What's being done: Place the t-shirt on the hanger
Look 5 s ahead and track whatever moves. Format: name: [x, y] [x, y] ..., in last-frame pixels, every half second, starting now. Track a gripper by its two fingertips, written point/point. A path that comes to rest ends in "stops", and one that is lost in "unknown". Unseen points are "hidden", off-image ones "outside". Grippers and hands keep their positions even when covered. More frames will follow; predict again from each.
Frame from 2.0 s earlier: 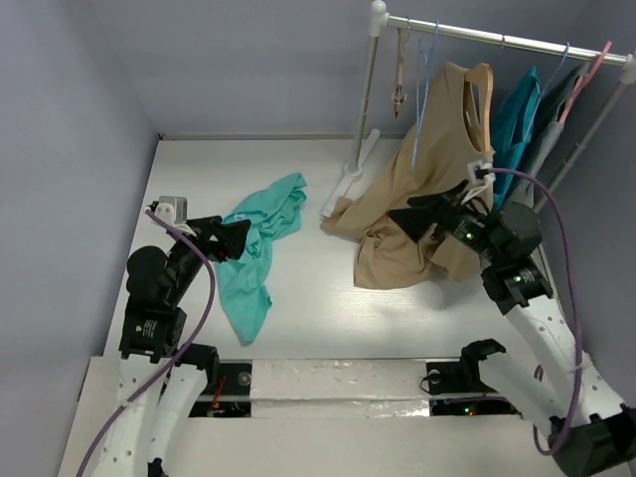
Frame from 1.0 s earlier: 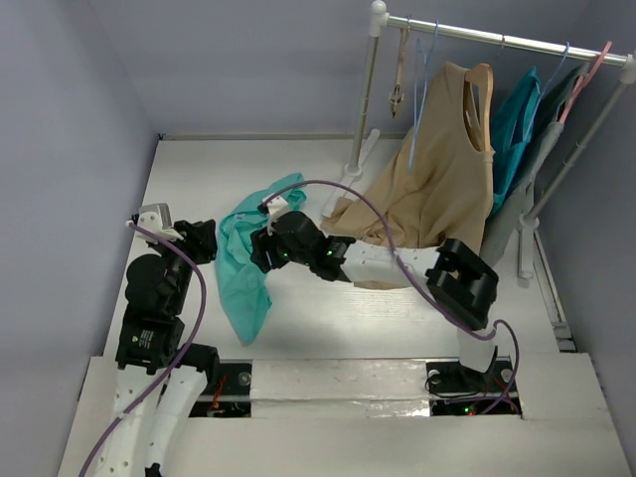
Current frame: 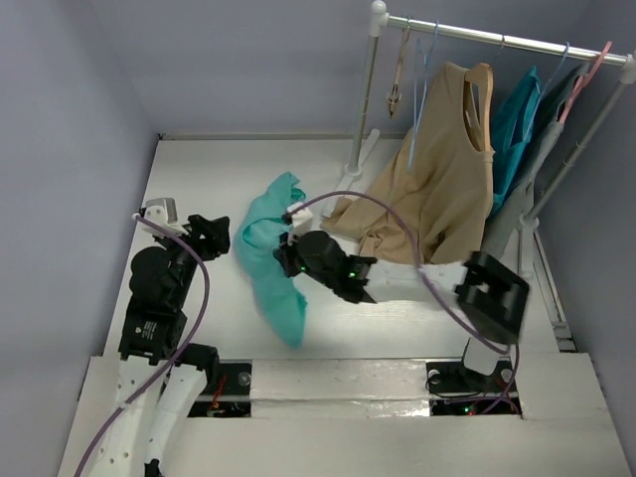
teal t-shirt: [273, 253] [302, 263] [323, 273] [310, 274] [279, 275] [268, 274] stops
robot's left gripper: [204, 220]/[227, 217] [257, 240]/[277, 234] [267, 249]/[282, 243] [239, 169]/[242, 168] [228, 165]/[246, 158] [284, 224]/[299, 223] [318, 251]/[322, 253] [320, 247]/[329, 251] [321, 249]/[325, 251] stops
robot's right gripper: [275, 250]/[275, 250] [345, 271]/[345, 271] [348, 276]/[348, 276] [298, 267]/[298, 267] [291, 274]/[291, 274] [327, 298]/[342, 294] [356, 264]/[356, 264] [354, 274]/[354, 274] [350, 275]/[350, 275] [344, 284]/[350, 282] [342, 286]/[348, 284]

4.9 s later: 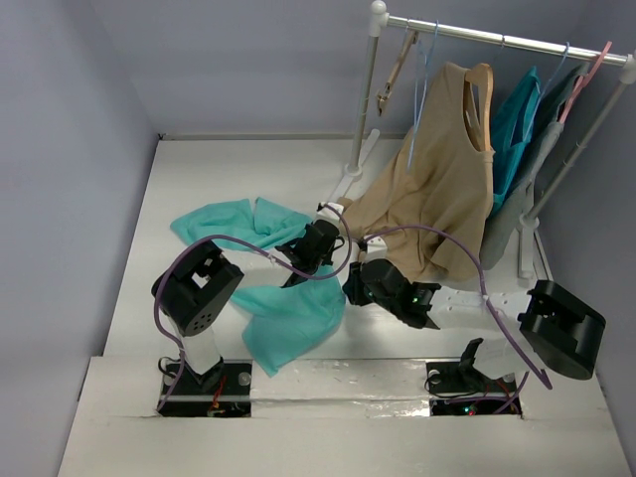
light blue wire hanger: [419, 94] [419, 94] [419, 94] [419, 94] [419, 94] [416, 91] [418, 95] [430, 104] [428, 134] [382, 229] [388, 275]
robot's left gripper: [322, 245]/[328, 247] [321, 242]/[324, 243] [321, 235]/[324, 236] [317, 236]/[320, 237] [316, 232]/[319, 232] [316, 232]/[319, 233] [317, 233]/[320, 233] [316, 232]/[319, 233] [316, 232]/[319, 233] [311, 226]/[314, 227] [310, 211]/[313, 211]
robot's right gripper: [343, 286]/[349, 285] [337, 284]/[346, 282] [342, 229]/[342, 229] [403, 123]/[420, 123] [416, 79]/[436, 80] [416, 85]/[427, 85] [425, 84]/[425, 84] [438, 91]/[438, 91] [438, 126]/[438, 126] [397, 221]/[397, 221] [398, 270]/[398, 270]

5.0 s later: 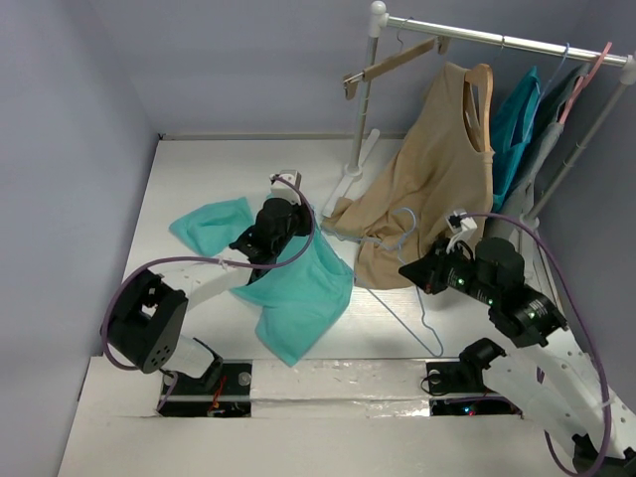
teal t-shirt: [277, 266] [278, 266] [278, 265] [278, 265] [282, 255] [283, 233] [288, 212] [307, 201] [316, 203] [308, 212] [309, 219]
light blue wire hanger: [388, 275] [373, 270] [371, 261] [365, 255] [345, 238] [314, 209] [315, 201] [333, 197] [342, 197] [322, 191] [314, 182]
robot's left gripper: [310, 211]/[313, 211] [308, 210]/[311, 210] [306, 211]/[309, 211] [313, 213]/[316, 213] [312, 212]/[315, 213] [316, 217]/[319, 217] [258, 198]/[285, 197] [223, 183]/[253, 173] [255, 158]/[290, 163] [290, 186]/[293, 188] [294, 208]/[297, 209]
robot's right gripper: [398, 270]/[398, 270] [378, 268]/[378, 268] [384, 251]/[384, 251] [371, 254]/[371, 254] [352, 231]/[352, 231] [321, 207]/[321, 207] [323, 211]/[323, 211] [347, 216]/[347, 216] [363, 220]/[363, 220] [346, 212]/[346, 212] [335, 197]/[335, 197]

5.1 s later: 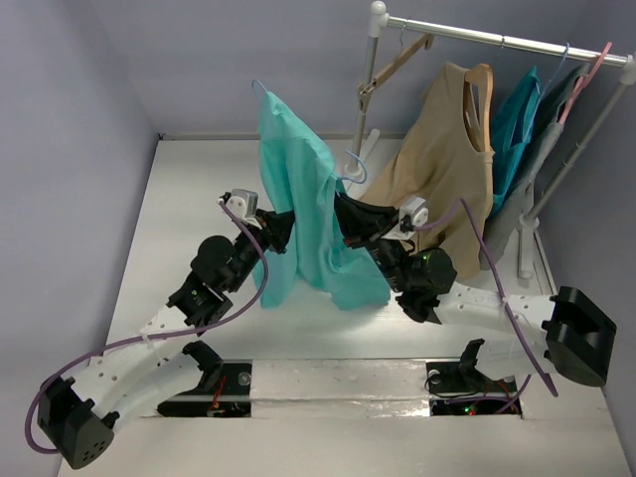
teal t-shirt: [310, 221] [306, 222] [304, 233] [300, 241] [300, 241] [299, 241] [296, 240] [293, 238] [293, 238] [285, 233] [283, 235]
light blue wire hanger: [313, 180] [309, 183] [302, 196] [293, 207] [292, 207] [290, 205] [286, 201] [283, 198] [283, 198] [270, 191] [264, 196]
robot's left gripper: [291, 209]/[295, 211] [255, 186]/[278, 189] [286, 177]/[307, 178] [289, 179]/[307, 173] [283, 190]/[302, 181] [301, 182]/[304, 181] [295, 183]/[297, 182] [291, 183]/[293, 182] [291, 184]/[293, 183] [276, 166]/[278, 165] [279, 172]/[281, 171]
robot's right gripper: [331, 193]/[331, 193] [326, 191]/[326, 191] [319, 205]/[319, 205] [309, 216]/[309, 216] [311, 212]/[311, 212] [305, 217]/[305, 217] [305, 241]/[318, 229] [335, 264]/[351, 252] [331, 259]/[338, 254] [330, 270]/[330, 270] [325, 277]/[325, 277]

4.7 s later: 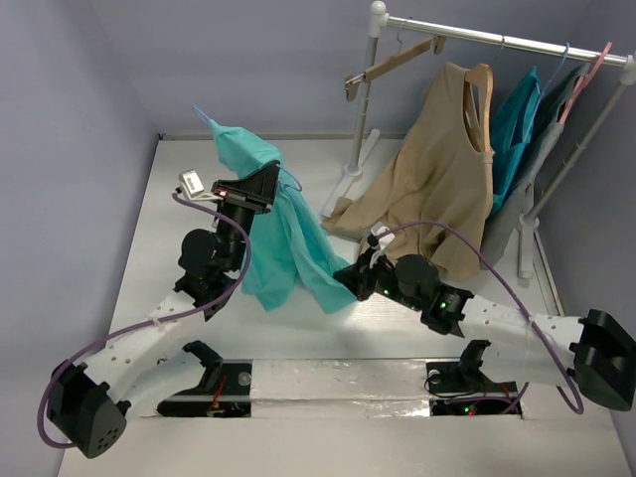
teal t-shirt: [281, 230] [284, 239] [288, 247] [290, 254] [292, 257] [294, 260] stops
light blue wire hanger: [262, 187] [266, 205] [271, 217] [274, 225] [275, 229] [277, 234] [279, 237] [279, 239] [277, 240] [279, 238] [284, 237]
robot's left gripper: [273, 160]/[275, 159] [280, 183]/[281, 182] [280, 203]/[282, 203] [282, 206]/[283, 205] [276, 211]/[277, 209] [279, 213]/[280, 211] [278, 216]/[279, 214] [278, 217]/[279, 216] [275, 218]/[276, 216] [278, 220]/[279, 218] [280, 219]/[281, 217]
robot's right gripper: [332, 275]/[332, 275] [315, 284]/[326, 272] [321, 281]/[337, 267] [320, 272]/[320, 272] [311, 259]/[311, 259] [301, 245]/[301, 245] [305, 259]/[327, 246] [307, 284]/[311, 280] [301, 286]/[312, 274] [301, 270]/[313, 261] [298, 261]/[299, 260]

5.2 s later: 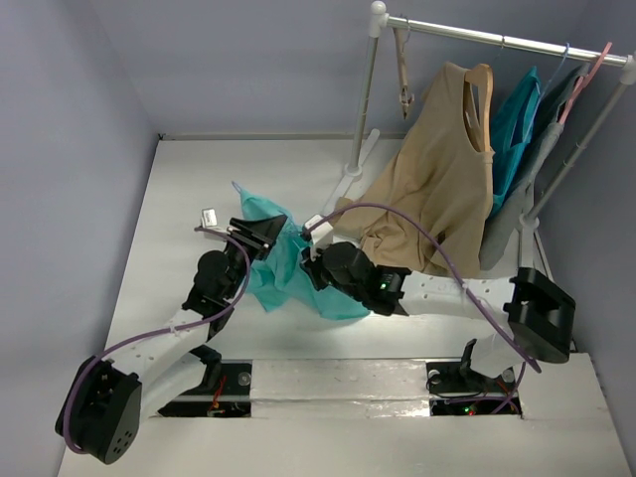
teal t-shirt: [297, 261] [306, 253] [309, 261] [309, 260] [307, 257] [305, 253] [309, 251] [315, 254] [313, 250] [312, 245] [306, 241]
light blue wire hanger: [286, 236] [312, 232] [316, 238] [317, 238] [316, 238] [313, 238] [327, 230] [322, 224] [320, 220] [318, 216] [316, 215]
robot's left gripper: [280, 221]/[283, 215] [258, 203]/[273, 192] [261, 187]/[272, 181] [272, 185]/[274, 184] [267, 184]/[269, 183] [224, 159]/[226, 157] [218, 164]/[221, 162] [276, 188]/[285, 186] [317, 200]/[325, 198] [329, 199]/[333, 197] [328, 199]/[329, 199]
robot's right gripper: [302, 261]/[302, 261] [329, 256]/[329, 256] [333, 262]/[333, 262] [335, 263]/[335, 263] [337, 263]/[337, 263] [344, 275]/[344, 275] [354, 266]/[354, 266] [347, 249]/[347, 249] [342, 245]/[342, 245] [338, 246]/[338, 246] [333, 248]/[340, 243]

